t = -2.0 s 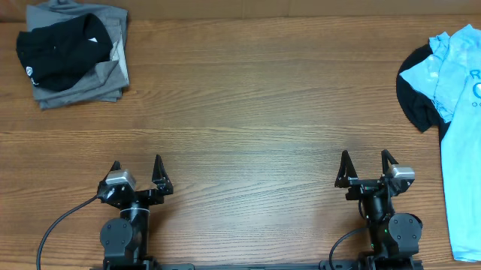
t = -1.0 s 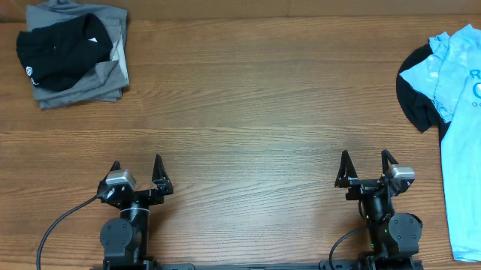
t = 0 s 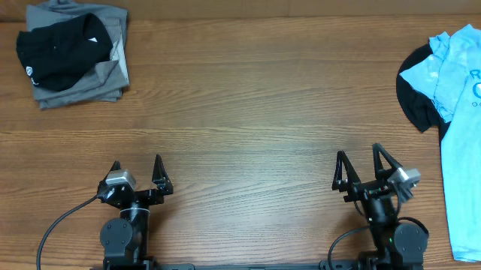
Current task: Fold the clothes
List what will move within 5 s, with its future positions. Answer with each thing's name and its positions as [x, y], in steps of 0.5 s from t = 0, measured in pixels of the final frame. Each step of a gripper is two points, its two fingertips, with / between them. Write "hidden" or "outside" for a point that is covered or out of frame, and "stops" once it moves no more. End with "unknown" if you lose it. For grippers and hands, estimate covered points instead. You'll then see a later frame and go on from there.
robot's right gripper: [341, 152]/[375, 145] [335, 162]/[363, 144] [351, 124]/[390, 114] [376, 54]/[416, 63] [400, 57]/[438, 67] [393, 72]/[428, 80] [394, 73]/[423, 79] [394, 74]/[419, 79] [395, 72]/[419, 77] [395, 74]/[416, 79] [401, 75]/[411, 77]

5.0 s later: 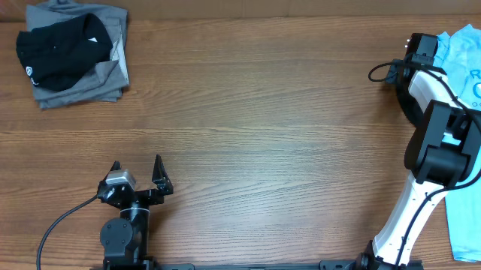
light blue T-shirt: [463, 126] [463, 126] [463, 126] [463, 126] [464, 127] [453, 118] [394, 104] [309, 110] [273, 115] [267, 119] [259, 122]
robot's right gripper: [401, 75]/[411, 77] [406, 77]/[408, 77] [408, 72]/[411, 73] [409, 72]/[410, 73] [424, 67]/[424, 67] outside outside [183, 55]/[184, 55] [197, 88]/[197, 88] [181, 115]/[214, 101] [258, 97]/[293, 99]

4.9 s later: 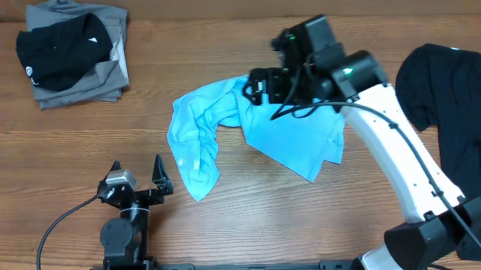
robot's left gripper: [120, 163]/[158, 156] [121, 163]/[158, 156] [162, 158]/[191, 166] [142, 160]/[179, 161] [133, 173]/[176, 166] [156, 164]/[200, 160] [170, 186]/[204, 178] [175, 185]/[207, 177] [177, 185]/[204, 177] [180, 192]/[203, 186] [188, 191]/[202, 186]
robot's right gripper: [248, 94]/[283, 95] [284, 107]/[322, 110] [286, 106]/[325, 109] [290, 106]/[330, 108] [296, 102]/[335, 106] [310, 99]/[350, 105] [326, 100]/[365, 113] [345, 104]/[384, 121] [342, 112]/[379, 129] [341, 115]/[378, 132] [336, 128]/[373, 145]

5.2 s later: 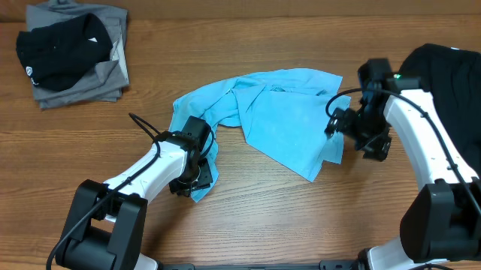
light blue T-shirt: [259, 122] [259, 122] [259, 122] [259, 122] [259, 122] [260, 122] [261, 126] [254, 150] [247, 175] [242, 180] [239, 168]
robot's left gripper: [189, 190]/[201, 187] [189, 190]/[201, 187] [189, 191]/[201, 187] [189, 191]/[201, 187] [189, 191]/[201, 187] [196, 190]/[196, 190] [184, 185]/[184, 185] [129, 165]/[129, 165] [62, 188]/[63, 188] [75, 156]/[76, 156] [137, 130]/[138, 130]
robot's right gripper: [329, 139]/[363, 156] [303, 163]/[332, 176] [306, 169]/[331, 182] [308, 170]/[328, 180] [306, 173]/[325, 181] [315, 178]/[315, 178] [328, 159]/[328, 159] [376, 122]/[376, 122] [432, 113]/[432, 113] [397, 75]/[397, 75] [346, 88]/[362, 95]

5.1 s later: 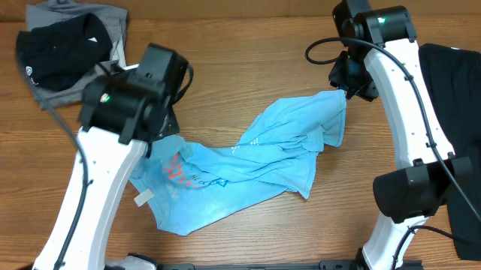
light blue T-shirt: [238, 165] [238, 165] [233, 166] [228, 167] [224, 166] [218, 167] [213, 168] stops
robot's left gripper: [144, 128]/[144, 128] [140, 133]/[140, 133] [128, 146]/[129, 146] [113, 154]/[113, 154] [90, 153]/[90, 152] [63, 159]/[63, 159] [63, 160]/[63, 159] [67, 160]/[69, 159] [70, 160]/[71, 159] stops
robot's right gripper: [344, 89]/[362, 96] [325, 86]/[357, 98] [315, 96]/[355, 108] [283, 124]/[321, 132] [237, 135]/[274, 140] [260, 134]/[296, 143] [273, 167]/[309, 173] [277, 180]/[312, 189] [274, 179]/[307, 192] [275, 190]/[299, 202] [278, 198]/[295, 207]

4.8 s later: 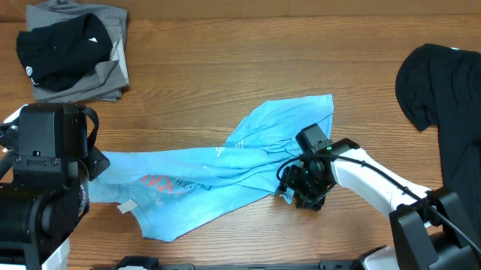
light blue T-shirt: [212, 168] [212, 168] [211, 167] [211, 166] [219, 163] [256, 155] [251, 61] [228, 51] [240, 92] [253, 105] [250, 123]
robot's left gripper: [70, 160]/[72, 158] [71, 159]/[72, 158] [72, 155]/[72, 155] [61, 152]/[61, 152] [45, 162]/[45, 162] [70, 98]/[70, 98] [104, 3]/[104, 3] [69, 46]/[70, 46] [161, 107]/[161, 107] [164, 136]/[164, 136] [161, 200]/[162, 200]
robot's right gripper: [276, 195]/[297, 205] [285, 201]/[287, 202] [292, 199]/[292, 199] [331, 122]/[331, 122] [423, 101]/[423, 101] [427, 36]/[427, 36] outside [462, 28]/[462, 28] [375, 95]/[375, 95] [406, 120]/[406, 120] [395, 156]/[395, 157]

